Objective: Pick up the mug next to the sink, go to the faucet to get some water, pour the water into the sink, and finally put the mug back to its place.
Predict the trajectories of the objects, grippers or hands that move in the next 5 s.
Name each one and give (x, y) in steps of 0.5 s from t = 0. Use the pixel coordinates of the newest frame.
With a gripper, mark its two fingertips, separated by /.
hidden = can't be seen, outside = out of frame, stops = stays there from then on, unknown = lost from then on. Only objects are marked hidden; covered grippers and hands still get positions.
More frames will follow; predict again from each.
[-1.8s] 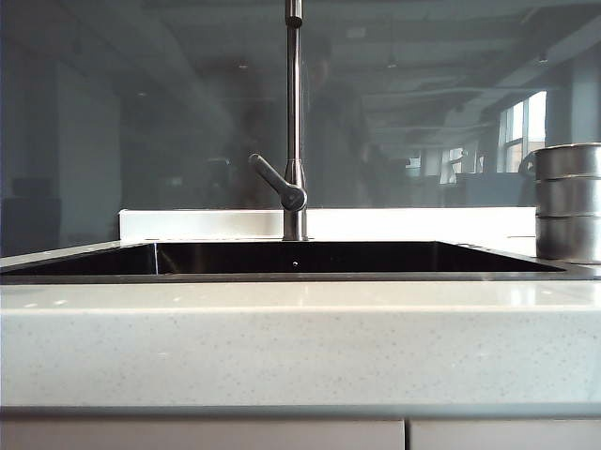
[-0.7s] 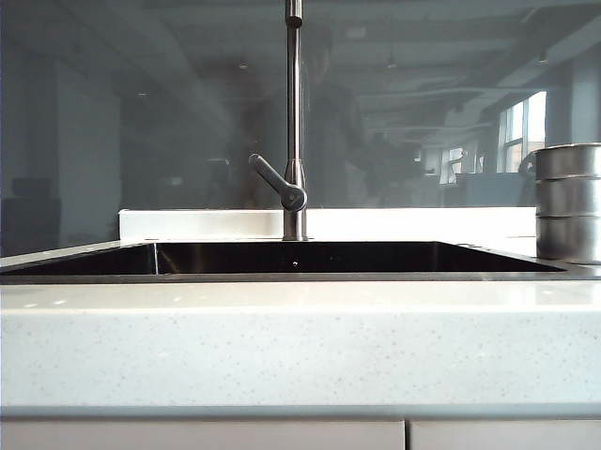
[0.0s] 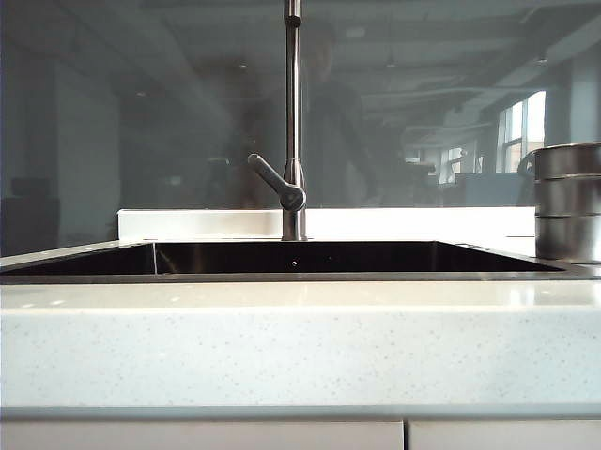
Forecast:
stainless steel mug: (575, 203) (575, 203) (575, 203) (577, 201) (535, 133) (395, 70) (311, 63) (299, 50) stops
robot's left gripper: outside outside outside outside outside outside (71, 90)/(75, 88) (192, 179)/(205, 171) (234, 153)/(246, 146) (260, 150)/(275, 143) (266, 159)/(279, 151)
robot's right gripper: outside outside outside outside outside (411, 47)/(414, 48) (337, 78)/(339, 78) (335, 37)/(337, 38) (332, 46)/(334, 47) stops

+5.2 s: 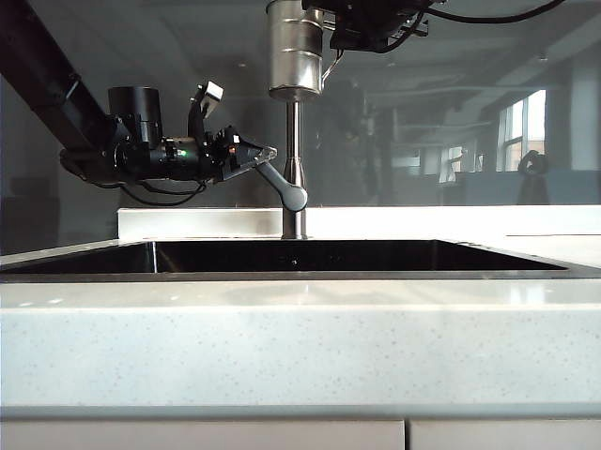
stainless steel mug: (298, 50) (298, 50) (298, 52) (298, 54) (298, 57) (316, 68) (357, 88) (395, 98) (403, 74) (404, 58) (377, 77)
robot's left gripper: (268, 159)/(280, 151) (274, 159)/(282, 152) (267, 171)/(279, 167) (266, 172)/(278, 168) (255, 169)/(271, 166) stops
robot's right gripper: (332, 46)/(335, 46) (333, 46)/(335, 46) (333, 47)/(335, 48) (333, 49)/(335, 49) (333, 52)/(335, 52) (337, 69)/(339, 69) (364, 72)/(365, 70) (364, 60)/(364, 58) (368, 42)/(367, 39) (361, 22)/(360, 19) (390, 41)/(392, 39)

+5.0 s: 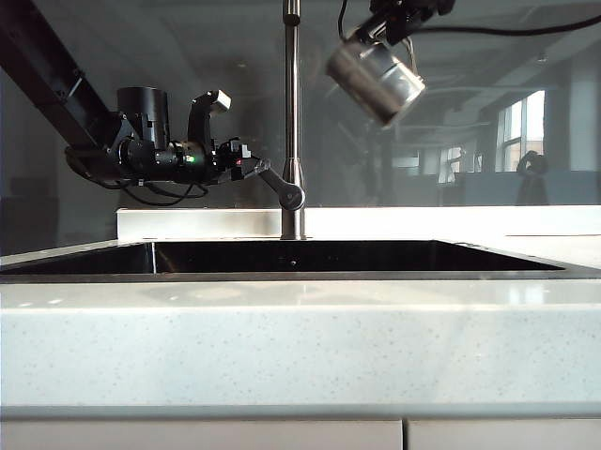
stainless steel mug: (376, 78) (464, 95) (557, 152) (549, 179) (544, 191) (545, 195) (547, 203) stops
robot's right gripper: (391, 44)/(393, 42) (492, 81)/(495, 81) (599, 132)/outside (595, 164)/(599, 164) (592, 174)/(595, 174) (592, 178)/(595, 178) (589, 189)/(599, 190) (589, 205)/outside outside outside (585, 56)/(587, 57)

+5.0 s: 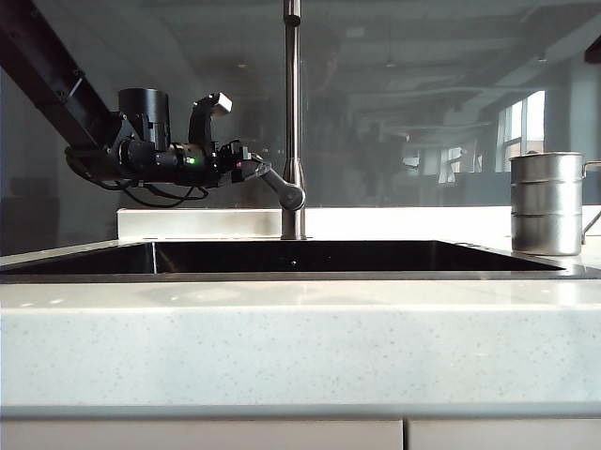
robot's left gripper: (255, 169)/(270, 166) (255, 169)/(270, 166) (255, 171)/(270, 168) (255, 171)/(271, 168) (255, 172)/(271, 169) (255, 172)/(271, 169) (255, 172)/(271, 169) (255, 172)/(271, 169) (254, 172)/(270, 169) (231, 150)/(250, 143) (210, 50)/(231, 39)
robot's right gripper: (584, 59)/(586, 59) (596, 22)/(598, 22) outside outside outside outside stops

